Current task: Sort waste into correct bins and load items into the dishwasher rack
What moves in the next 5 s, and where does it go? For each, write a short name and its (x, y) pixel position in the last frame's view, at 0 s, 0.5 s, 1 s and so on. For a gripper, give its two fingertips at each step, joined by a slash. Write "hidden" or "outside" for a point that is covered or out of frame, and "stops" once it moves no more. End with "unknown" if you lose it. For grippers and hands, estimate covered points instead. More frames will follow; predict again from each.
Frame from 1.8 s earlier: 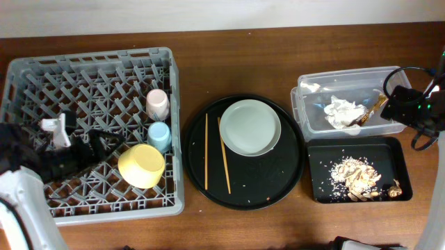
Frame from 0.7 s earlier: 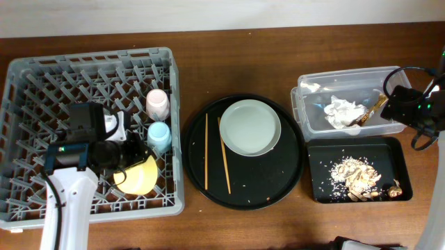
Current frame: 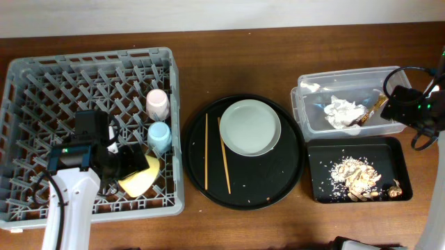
wooden chopstick: (207, 151) (207, 151) (207, 151) (207, 151) (207, 151) (207, 151) (207, 144) (173, 112) (131, 102) (128, 108) (136, 115)
robot's left gripper: (111, 179)/(145, 164) (143, 142)/(170, 136) (201, 145)/(217, 146) (206, 151)/(215, 152) (211, 153)/(214, 153) (205, 143)/(210, 144) (208, 149)/(208, 149) (151, 91)/(151, 91) (129, 94)/(129, 94) (111, 96)/(134, 96) (199, 114)/(210, 116)

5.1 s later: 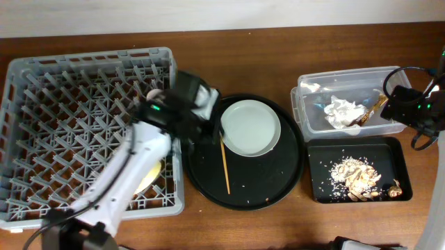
wooden chopstick: (224, 156) (224, 156) (219, 156) (191, 123) (144, 83) (129, 101) (127, 104) (127, 104) (127, 104) hidden (127, 104)
pale grey plate: (250, 127) (250, 127) (252, 127) (253, 127) (253, 127) (253, 127) (253, 127) (253, 127) (246, 119) (200, 78) (141, 69)
robot's left gripper: (210, 130)/(221, 131) (222, 166)/(233, 165) (221, 165)/(226, 165) (209, 143)/(209, 143) (129, 91)/(129, 91) (114, 103)/(130, 103) (158, 82)/(178, 83) (222, 120)/(239, 122) (229, 128)/(229, 128) (201, 83)/(201, 83) (96, 67)/(96, 67)

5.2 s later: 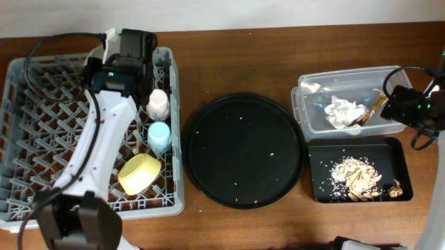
pale grey plate: (113, 74) (118, 78) (118, 83) (118, 87) (118, 92) stops
robot's left gripper: (85, 73)/(85, 73) (81, 76)/(96, 81) (82, 66)/(121, 67) (104, 50)/(144, 41) (106, 50)/(145, 41) (106, 50)/(146, 41) (106, 50)/(146, 41) (106, 50)/(146, 41) (106, 50)/(146, 41) (89, 79)/(133, 69) (95, 176)/(136, 169)
robot's right gripper: (392, 110)/(436, 128) (392, 110)/(436, 128) (392, 110)/(436, 128) (392, 110)/(436, 128) (357, 132)/(411, 133) (375, 148)/(427, 149) (324, 144)/(358, 146) (309, 152)/(343, 150) stops

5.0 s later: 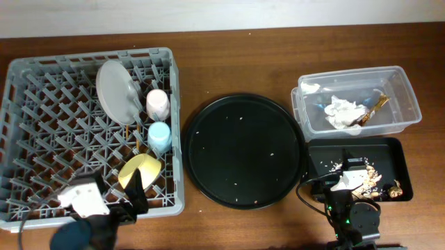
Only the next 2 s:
robot's left gripper: (95, 176)/(136, 169) (94, 151)/(133, 148) (112, 161)/(149, 158) stops

